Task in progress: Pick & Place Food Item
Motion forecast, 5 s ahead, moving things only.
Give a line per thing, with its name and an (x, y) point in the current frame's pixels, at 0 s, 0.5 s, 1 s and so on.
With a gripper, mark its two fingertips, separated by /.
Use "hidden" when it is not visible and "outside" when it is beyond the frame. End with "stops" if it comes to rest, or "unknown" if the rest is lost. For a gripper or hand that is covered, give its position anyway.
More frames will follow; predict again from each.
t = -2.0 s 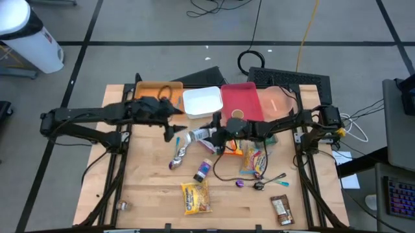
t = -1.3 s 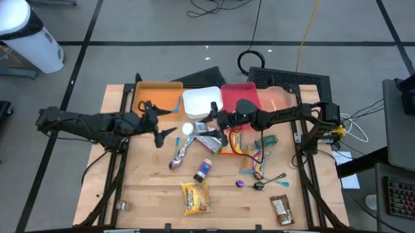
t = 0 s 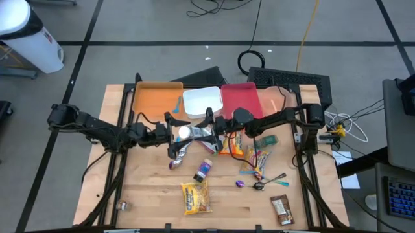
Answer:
robot's left gripper: (191, 123)/(193, 140) (192, 123)/(193, 139) (192, 125)/(193, 135) (192, 126)/(194, 136) (192, 125)/(194, 135) (191, 124)/(193, 134) (192, 126)/(193, 136) (193, 123)/(194, 134) (198, 123)/(200, 133) (196, 126)/(197, 136) (194, 125)/(196, 134)
robot's right gripper: (195, 137)/(193, 129) (195, 138)/(192, 129) (194, 137)/(192, 128) (195, 137)/(192, 126) (198, 134)/(196, 123) (203, 128)/(202, 122) (202, 129)/(202, 129) (202, 130)/(202, 130) (202, 131)/(202, 131) (202, 133)/(201, 129) (203, 136)/(201, 125)

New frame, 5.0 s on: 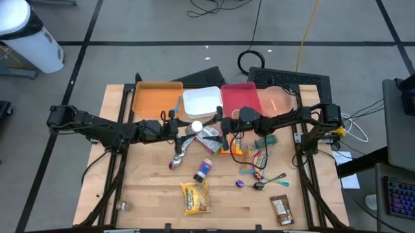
white-capped spice bottle: (194, 129) (195, 130) (201, 131) (202, 131) (202, 130) (202, 129) (207, 122) (220, 108) (233, 94) (240, 88) (244, 88)
robot's left gripper: (194, 125)/(196, 134) (194, 126)/(196, 135) (203, 127)/(205, 136) (204, 127)/(206, 136) (204, 126)/(206, 135) (204, 123)/(206, 136) (189, 124)/(191, 137) (177, 132)/(179, 145) (182, 139)/(184, 152) (187, 144)/(189, 156) (189, 144)/(190, 156)
robot's right gripper: (203, 136)/(201, 125) (203, 133)/(201, 120) (203, 135)/(201, 122) (203, 134)/(201, 122) (203, 133)/(202, 124) (203, 133)/(202, 124) (207, 130)/(206, 121) (220, 112)/(222, 103) (231, 92)/(235, 84) (236, 88)/(240, 82) (238, 90)/(242, 85)

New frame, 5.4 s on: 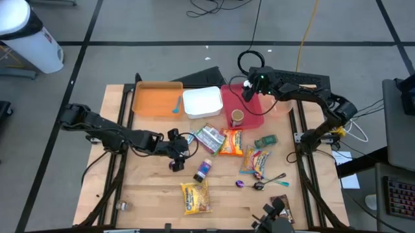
robot's left gripper: (189, 145)/(191, 156) (189, 145)/(191, 156) (189, 144)/(191, 156) (190, 145)/(191, 157) (189, 142)/(191, 154) (171, 131)/(172, 144) (168, 135)/(167, 149) (176, 131)/(177, 145) (184, 128)/(185, 142) (182, 131)/(184, 143) (175, 152)/(177, 164)
robot's right gripper: (242, 86)/(246, 82) (244, 85)/(249, 81) (244, 86)/(249, 82) (243, 86)/(250, 81) (241, 84)/(247, 79) (238, 99)/(239, 90) (231, 139)/(227, 129) (227, 161)/(223, 149) (225, 165)/(221, 154) (224, 160)/(221, 148) (221, 143)/(220, 132)

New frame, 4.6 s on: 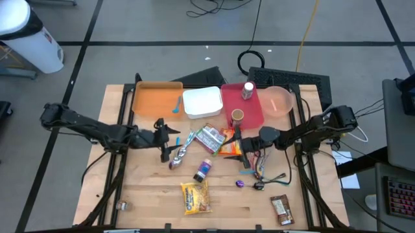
purple spoon with blue handle: (174, 154) (174, 154) (174, 154) (174, 154) (174, 154) (175, 153) (174, 153) (171, 151) (168, 150) (165, 147) (164, 130)
robot's left gripper: (181, 133)/(183, 146) (174, 157)/(176, 170) (171, 168)/(174, 180) (168, 164)/(171, 176) (168, 162)/(171, 174) (168, 160)/(172, 171) (170, 160)/(172, 166) (169, 163)/(169, 164) (160, 161)/(160, 161) (153, 157)/(153, 157) (145, 142)/(145, 142)
robot's right gripper: (223, 157)/(220, 145) (221, 141)/(220, 130) stops

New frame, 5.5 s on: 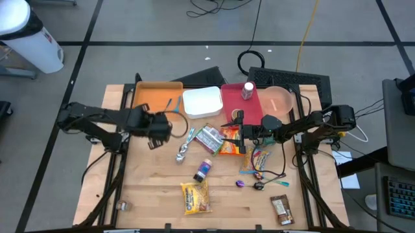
purple spoon with blue handle: (163, 113) hidden hidden hidden hidden hidden hidden hidden hidden hidden (171, 101)
robot's left gripper: (152, 124)/(152, 125) (147, 111)/(147, 111) (149, 112)/(149, 112) (160, 109)/(160, 109) (160, 108)/(160, 109) (160, 110)/(160, 110) (161, 110)/(161, 111) (162, 110)/(163, 114) (160, 110)/(162, 115) (166, 117)/(168, 124) (178, 124)/(179, 133)

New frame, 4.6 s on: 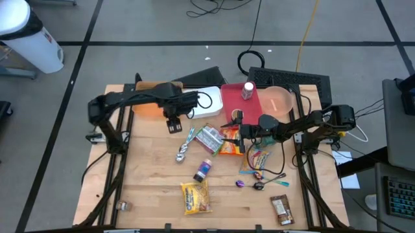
robot's left gripper: (169, 116)/(171, 124) (178, 129)/(179, 138) (188, 151)/(187, 160) (191, 154)/(191, 163) (194, 149)/(194, 158) (183, 158)/(184, 167) (179, 162)/(179, 171) (179, 157)/(179, 165) (179, 153)/(179, 161) (179, 154)/(179, 159) (176, 154)/(176, 154)

